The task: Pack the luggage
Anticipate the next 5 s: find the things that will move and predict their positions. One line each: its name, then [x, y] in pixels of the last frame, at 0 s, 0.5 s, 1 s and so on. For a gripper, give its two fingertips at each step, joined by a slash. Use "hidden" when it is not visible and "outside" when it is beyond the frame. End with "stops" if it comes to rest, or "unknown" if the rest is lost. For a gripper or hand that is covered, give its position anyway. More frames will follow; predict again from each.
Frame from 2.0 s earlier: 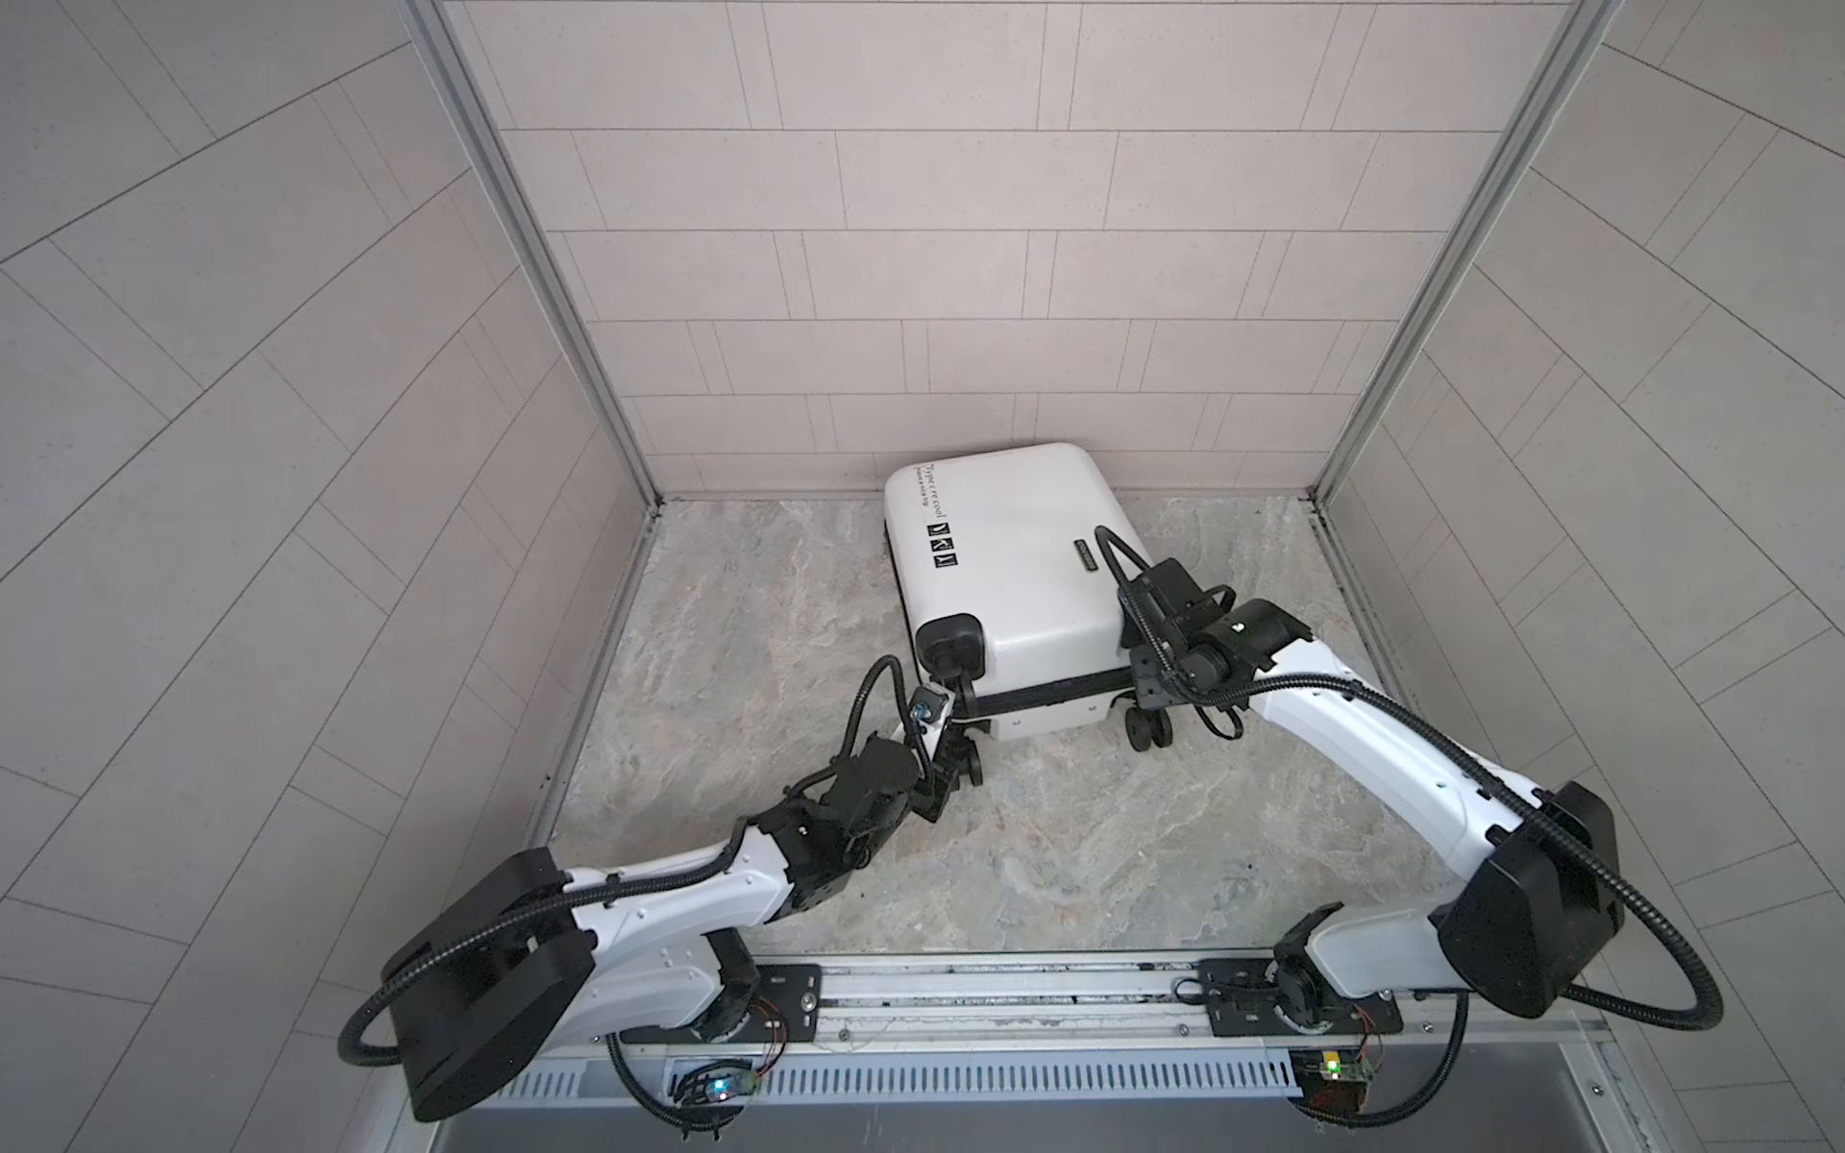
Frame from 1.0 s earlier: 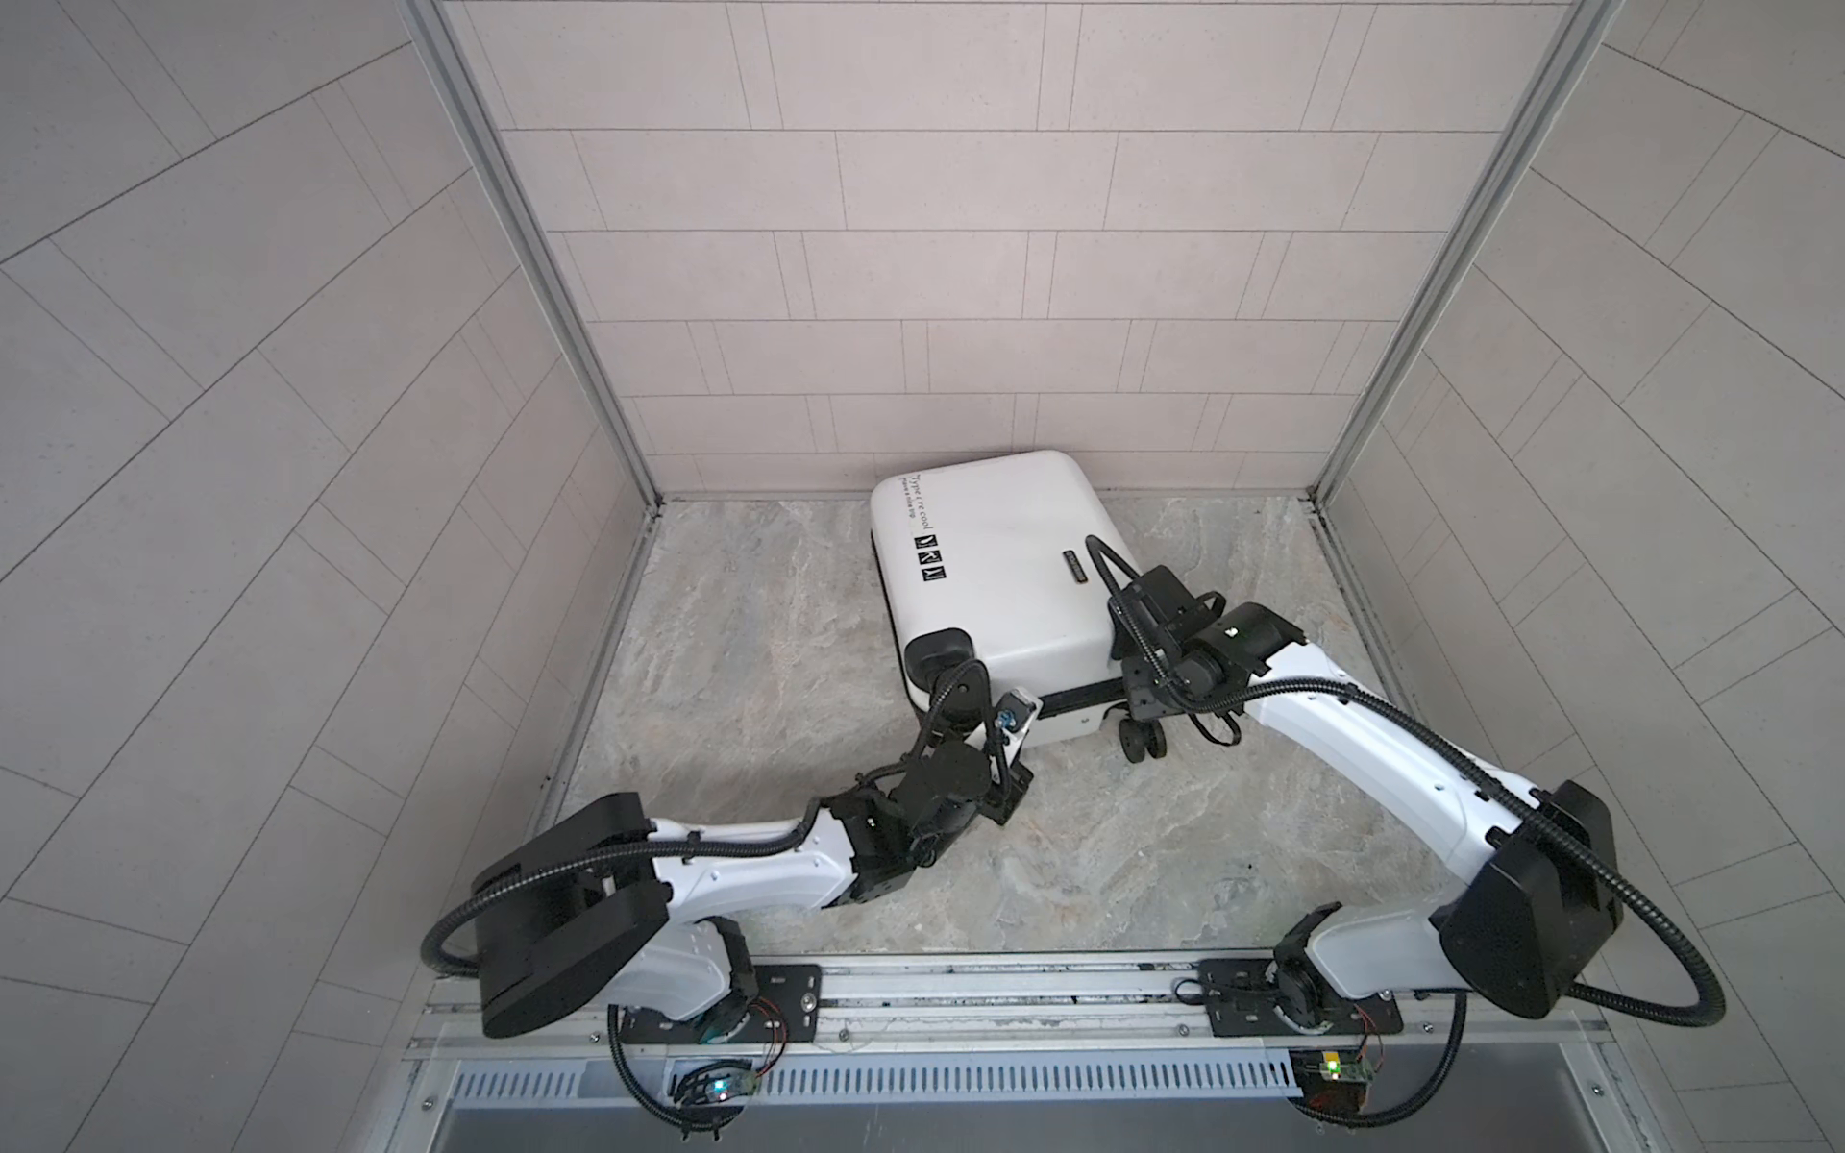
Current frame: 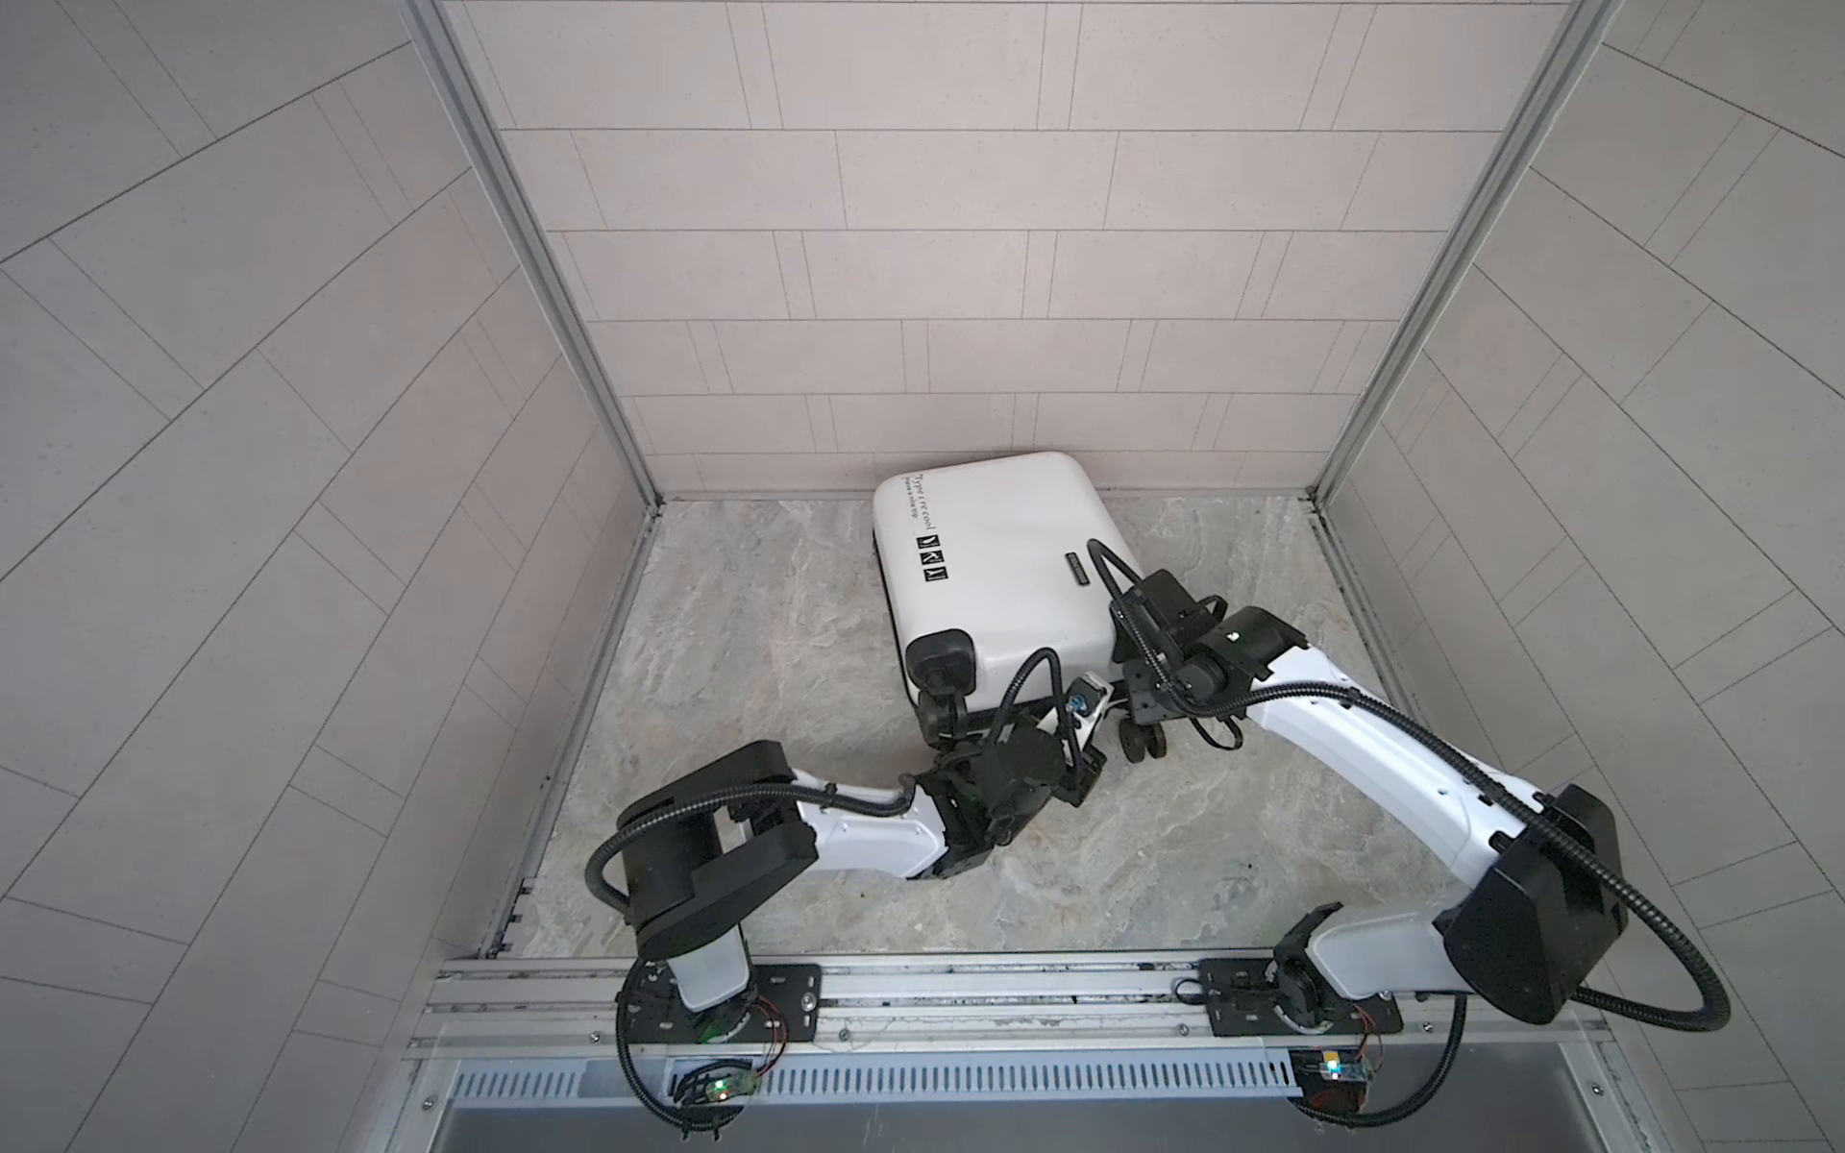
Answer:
left gripper: [1098, 706]/[1107, 709] [1097, 706]/[1112, 724] [1074, 700]/[1101, 726] [968, 677]/[1019, 689] [940, 711]/[988, 729] [965, 711]/[1008, 748] [978, 694]/[1019, 738] [981, 679]/[1021, 726] [972, 672]/[1009, 724] [963, 670]/[993, 716] [956, 666]/[982, 711]
right gripper: [1130, 649]/[1144, 698] [1128, 653]/[1140, 702] [1133, 654]/[1141, 703] [1163, 635]/[1163, 685] [1159, 641]/[1160, 691] [1152, 669]/[1157, 716] [1127, 699]/[1141, 744] [1101, 724]/[1124, 768] [1098, 721]/[1121, 773] [1138, 717]/[1152, 767] [1148, 713]/[1154, 758]

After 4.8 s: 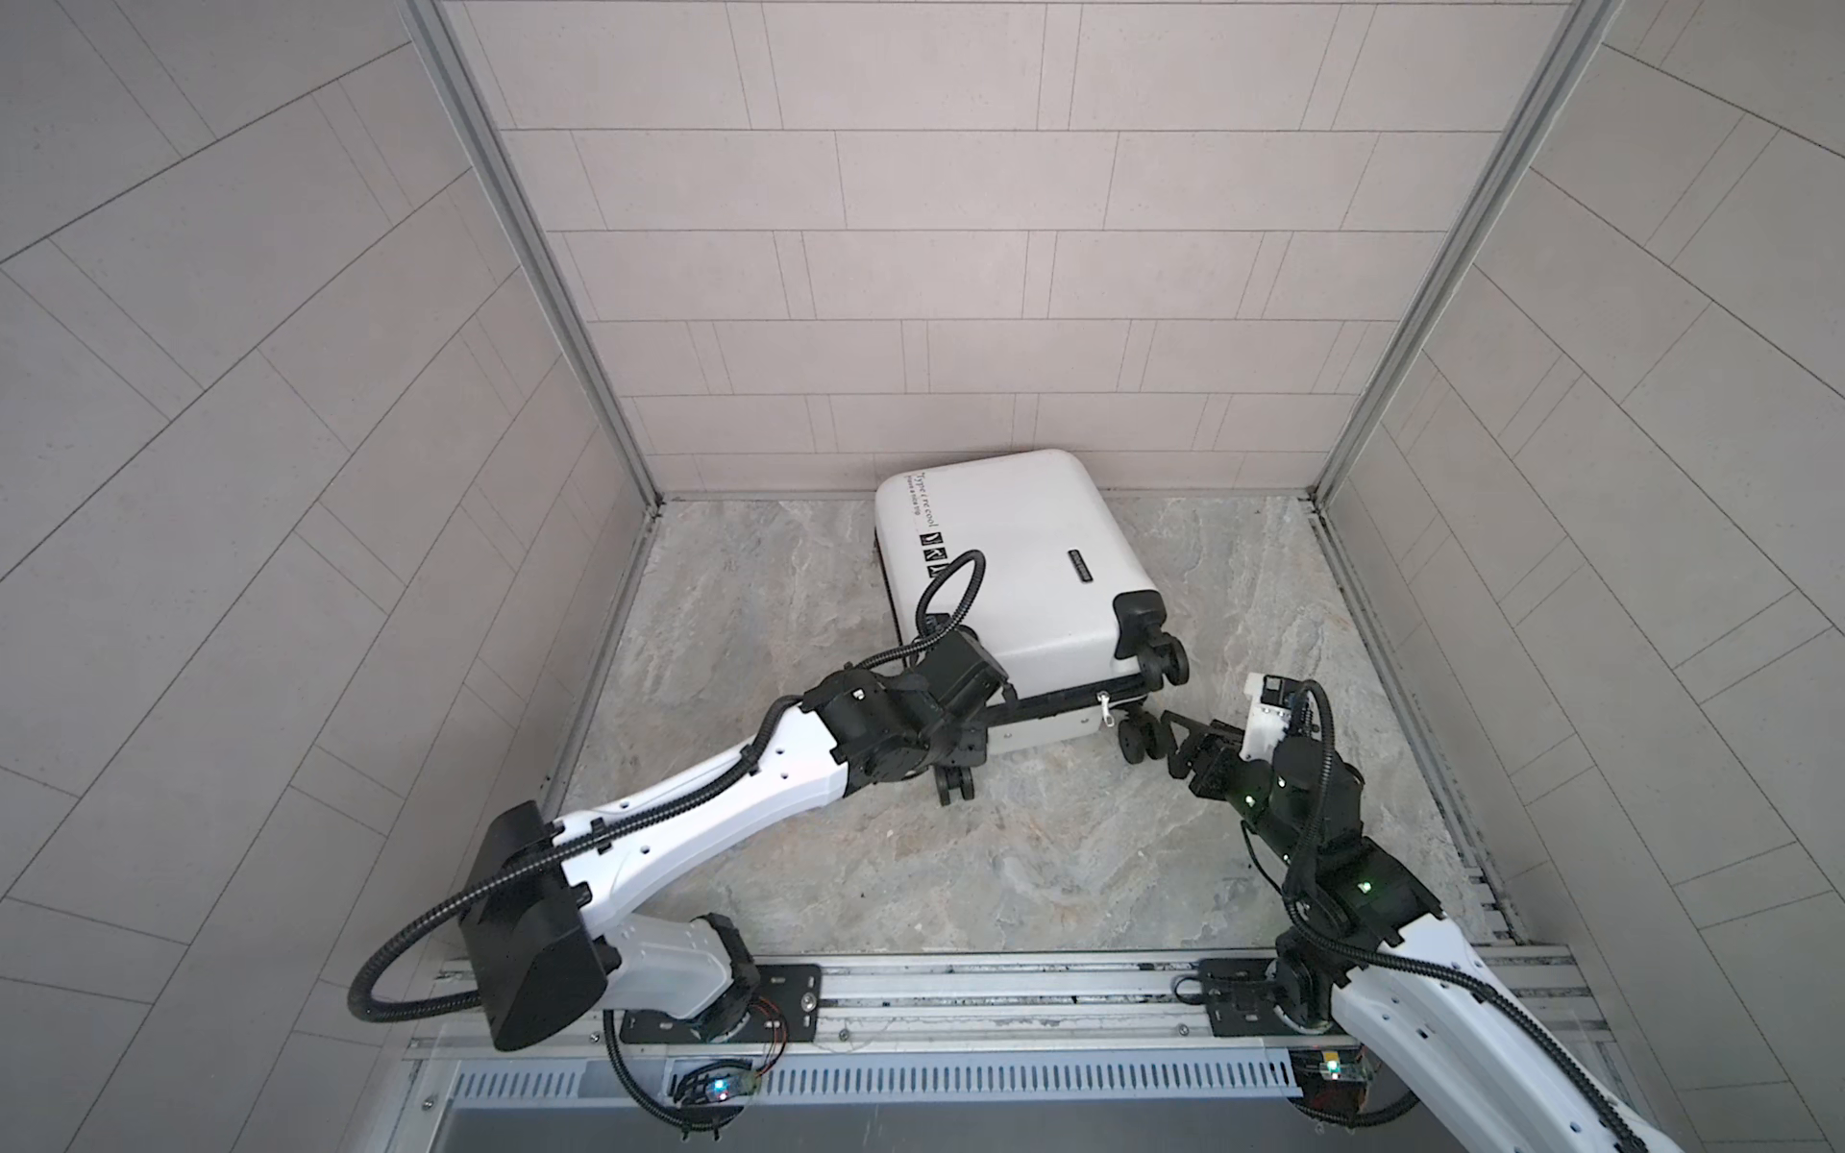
right gripper: [1162, 715]/[1170, 764] [1127, 709]/[1130, 749] [1110, 703]/[1117, 734] [1095, 698]/[1104, 719] [1091, 698]/[1099, 715] [1096, 698]/[1105, 719] [1101, 698]/[1112, 728] [1096, 698]/[1104, 721] [1087, 695]/[1096, 709] stops

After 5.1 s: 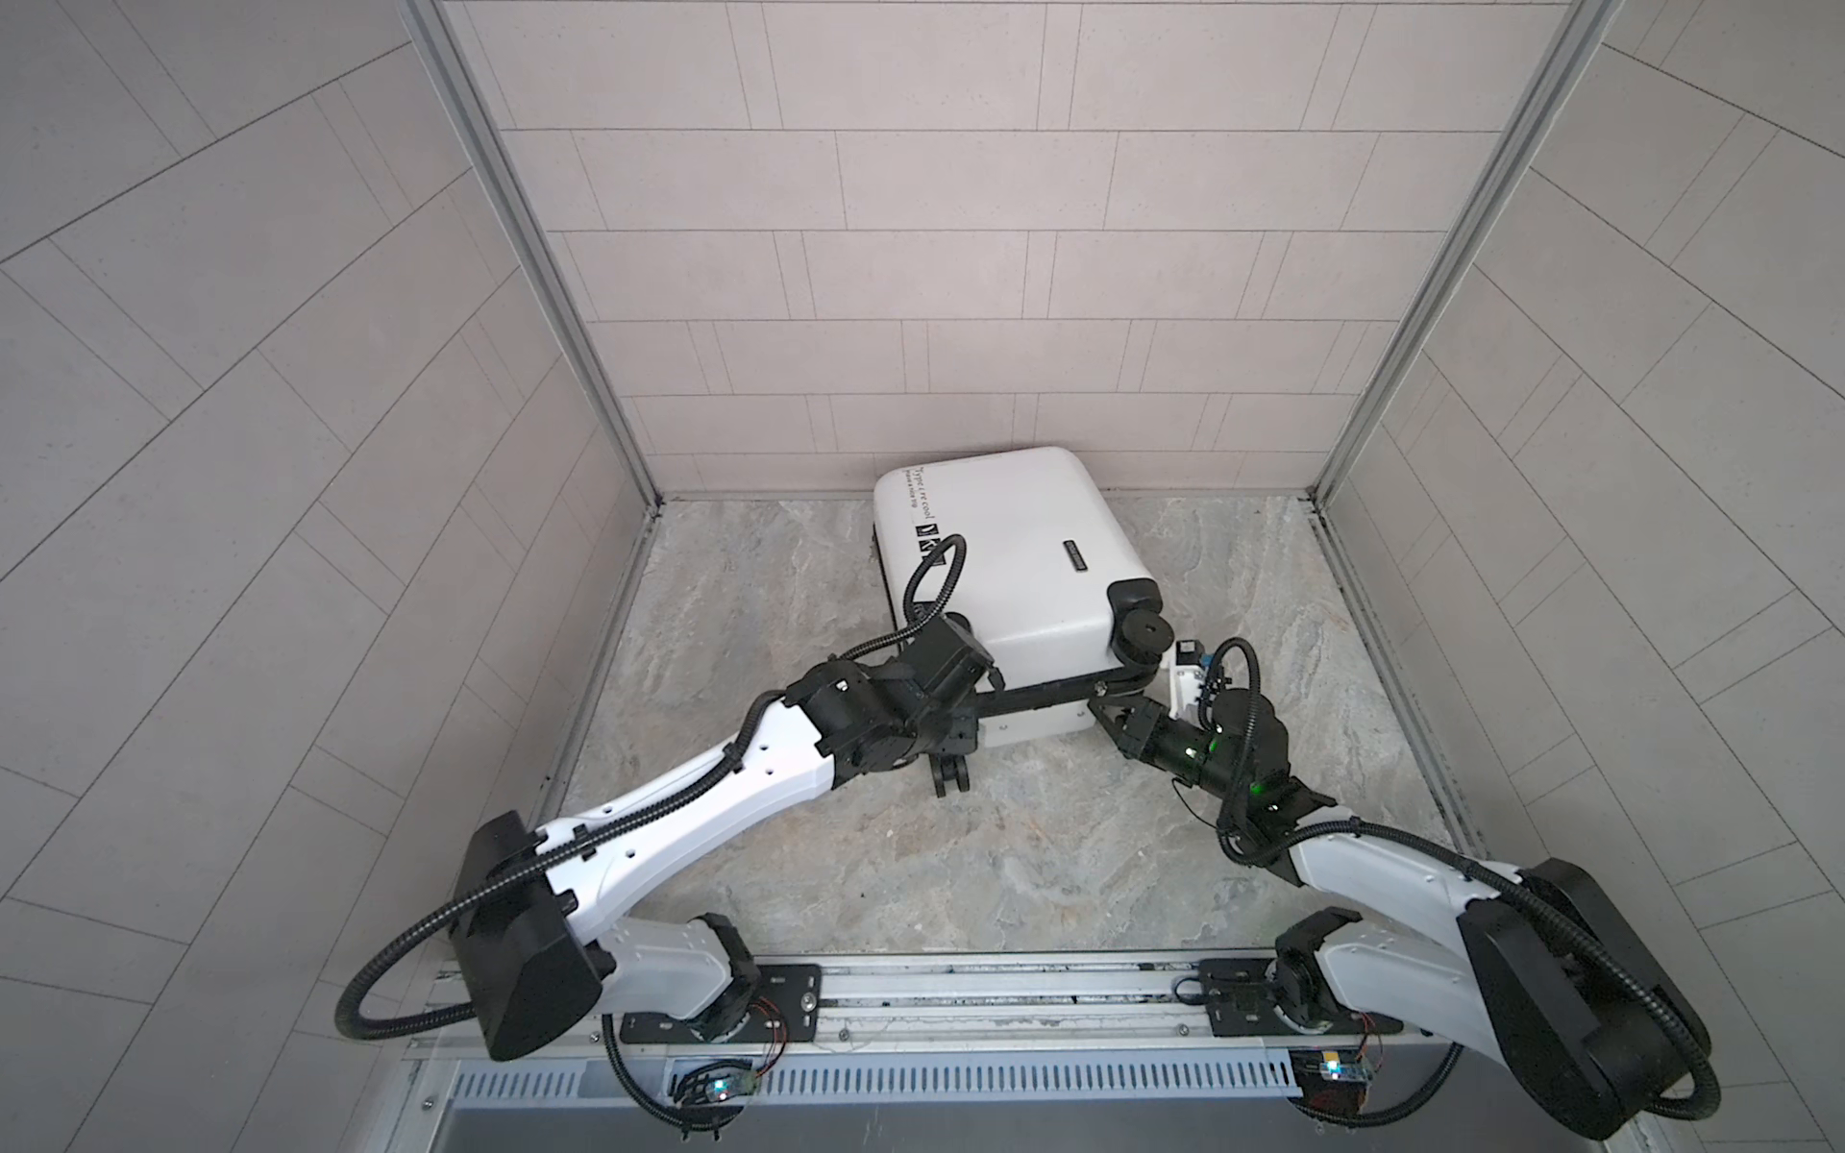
white hard-shell suitcase: [1006, 591] [1001, 593] [995, 597] [993, 590] [992, 585] [992, 585] [995, 583] [991, 586] [978, 590] [959, 587] [951, 585]
left gripper: [943, 663]/[969, 709] [927, 666]/[953, 710] [908, 669]/[934, 712] [887, 665]/[913, 711] [905, 660]/[932, 706] [931, 654]/[959, 699] [920, 647]/[946, 690] [907, 651]/[933, 694] [892, 656]/[918, 699] [878, 657]/[904, 700] [907, 656]/[928, 704]
right gripper: [1087, 695]/[1093, 706] [1108, 699]/[1114, 710] [1127, 700]/[1133, 712] [1129, 687]/[1135, 699] [1127, 680]/[1133, 692] [1127, 680]/[1133, 692] [1125, 682]/[1131, 694] [1121, 680]/[1127, 691] [1114, 667]/[1118, 679] [1103, 650]/[1106, 661] [1098, 663]/[1101, 675]

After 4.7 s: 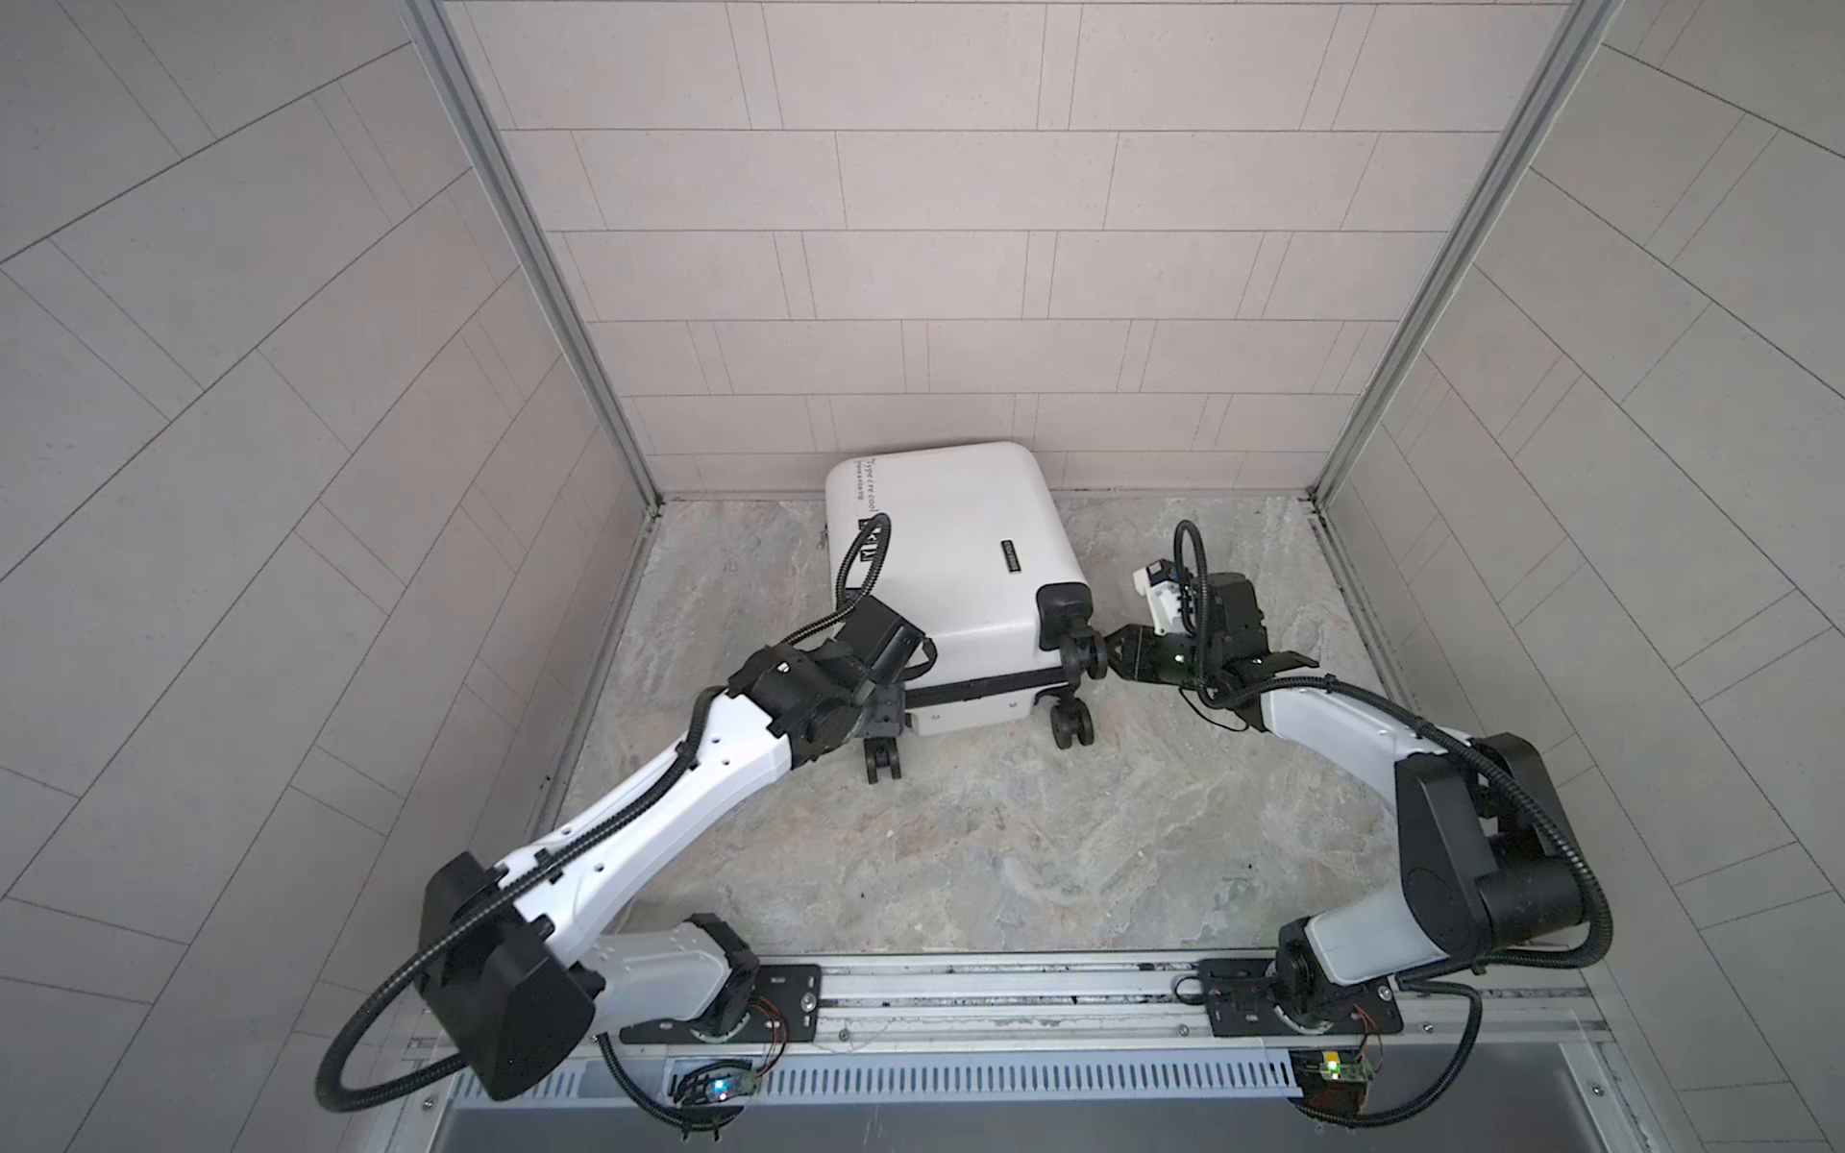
white hard-shell suitcase: [951, 585] [951, 585] [948, 585] [924, 579] [905, 568] [905, 568] [905, 568] [905, 568] [905, 568] [902, 574] [893, 586]
left gripper: [873, 657]/[899, 700] [929, 655]/[946, 706] [981, 651]/[992, 706] [1001, 652]/[1004, 708] [987, 665]/[985, 724] [1005, 661]/[998, 714] [1014, 651]/[1005, 700] [1012, 649]/[1004, 698] [1006, 646]/[997, 695] [992, 651]/[983, 703] [966, 674]/[958, 726]
right gripper: [1098, 643]/[1101, 654] [1098, 677]/[1101, 689] [1084, 703]/[1087, 714] [1039, 721]/[1042, 734] [1011, 728]/[1012, 751] [1062, 707]/[1072, 742] [1107, 701]/[1118, 741] [1118, 700]/[1129, 743] [1098, 698]/[1121, 738] [1052, 689]/[1096, 744] [1013, 706]/[1060, 753]

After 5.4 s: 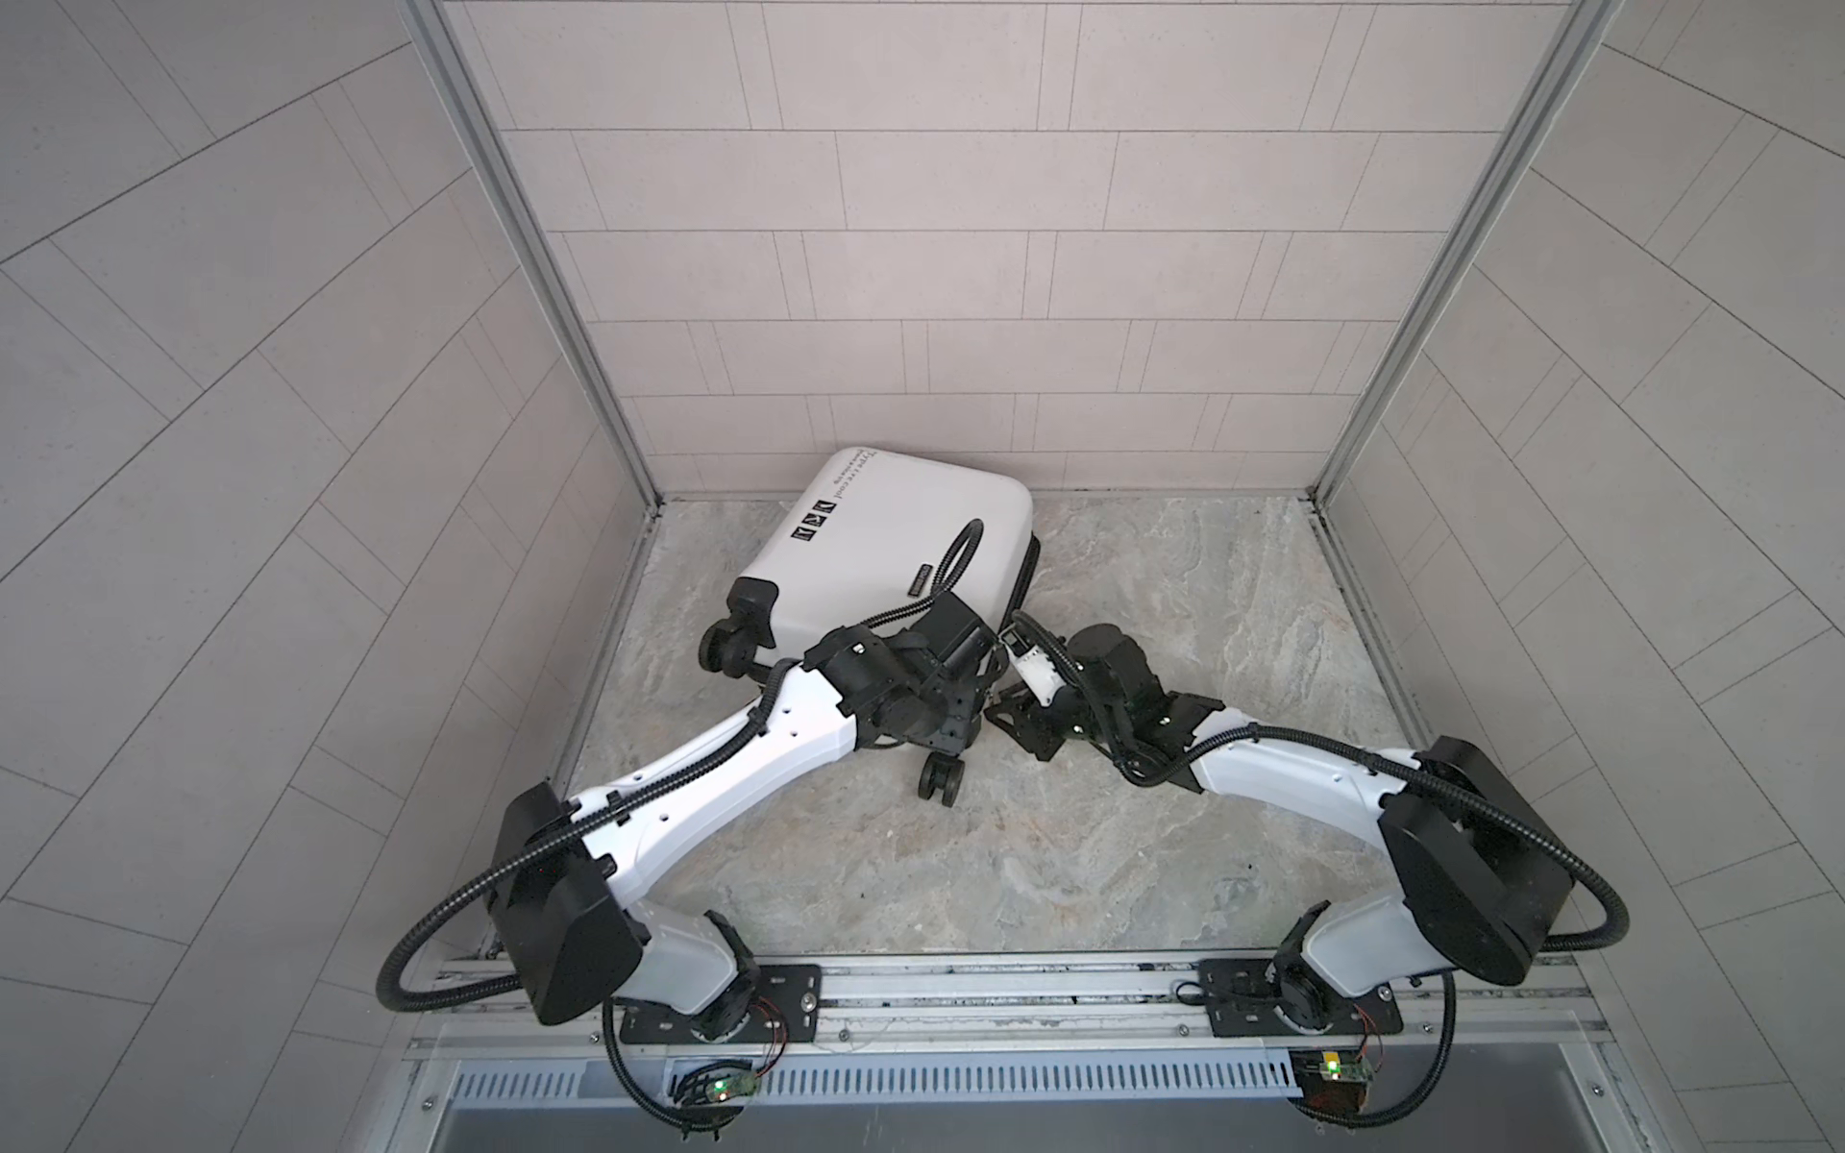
white hard-shell suitcase: [888, 591] [888, 591] [888, 591] [889, 591] [891, 593] [898, 598] [918, 606] [947, 617] [969, 626] [954, 628] [940, 630]
left gripper: [957, 683]/[949, 735] [957, 683]/[949, 735] [957, 683]/[949, 735] [958, 683]/[950, 735] [962, 683]/[953, 735] [972, 692]/[963, 744] [988, 709]/[975, 760] [1009, 725]/[990, 778] [1022, 739]/[999, 794] [1002, 746]/[978, 802] [982, 753]/[957, 810]
right gripper: [983, 706]/[1032, 755] [981, 701]/[1027, 753] [981, 695]/[1025, 750] [986, 688]/[1027, 742] [997, 677]/[1031, 727] [1014, 661]/[1041, 705] [1041, 646]/[1062, 687] [1081, 638]/[1097, 676] [1115, 632]/[1126, 665] [1110, 624]/[1118, 649] [1105, 615]/[1110, 633]

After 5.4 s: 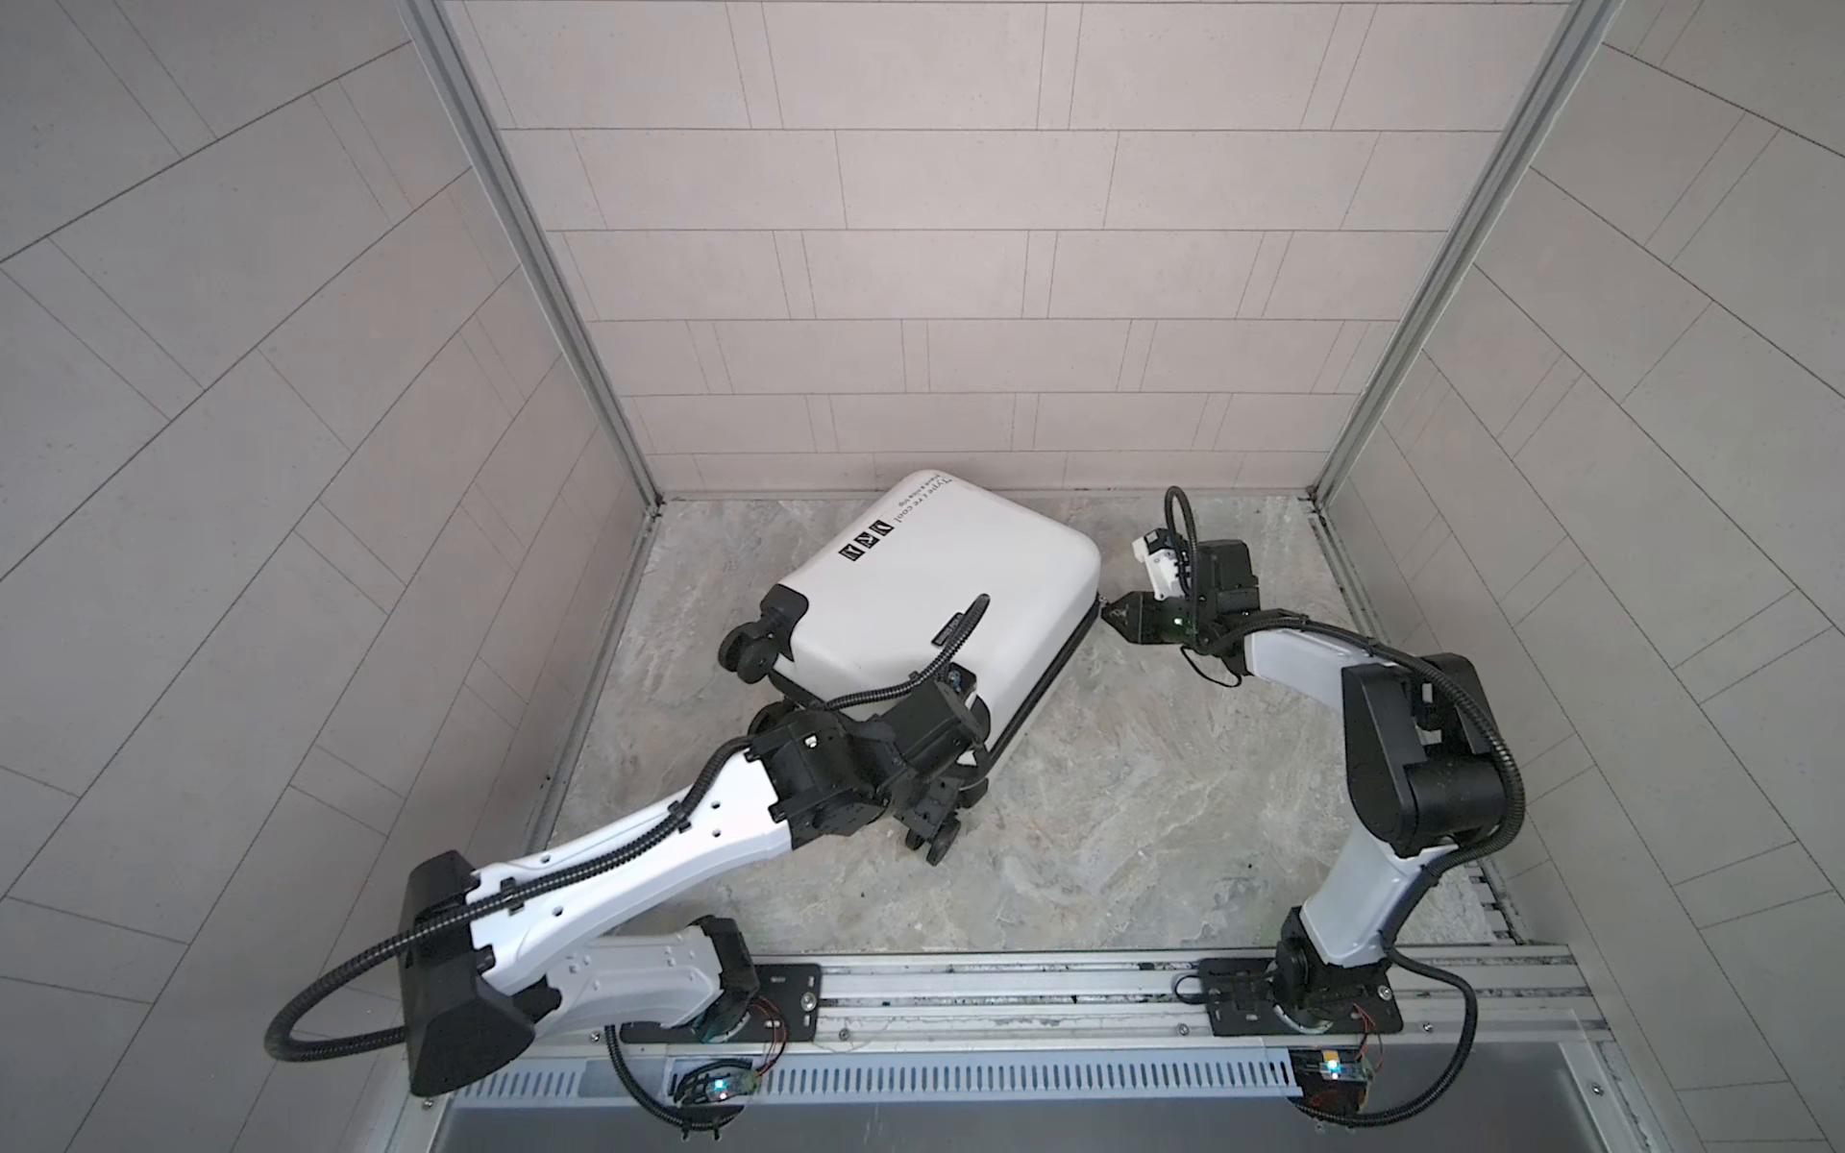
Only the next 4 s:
left gripper: [966, 758]/[940, 816] [937, 708]/[920, 769] [908, 659]/[900, 721] [886, 601]/[884, 656] [864, 541]/[869, 586] [854, 489]/[863, 526] [892, 473]/[899, 510] [938, 469]/[945, 503] [966, 467]/[974, 502]
right gripper: [1101, 608]/[1104, 620] [1116, 617]/[1122, 633] [1130, 627]/[1141, 646] [1105, 670]/[1126, 704] [1069, 722]/[1103, 772] [1031, 766]/[1075, 830] [996, 773]/[1042, 840] [980, 776]/[1027, 845] [972, 781]/[1020, 850]

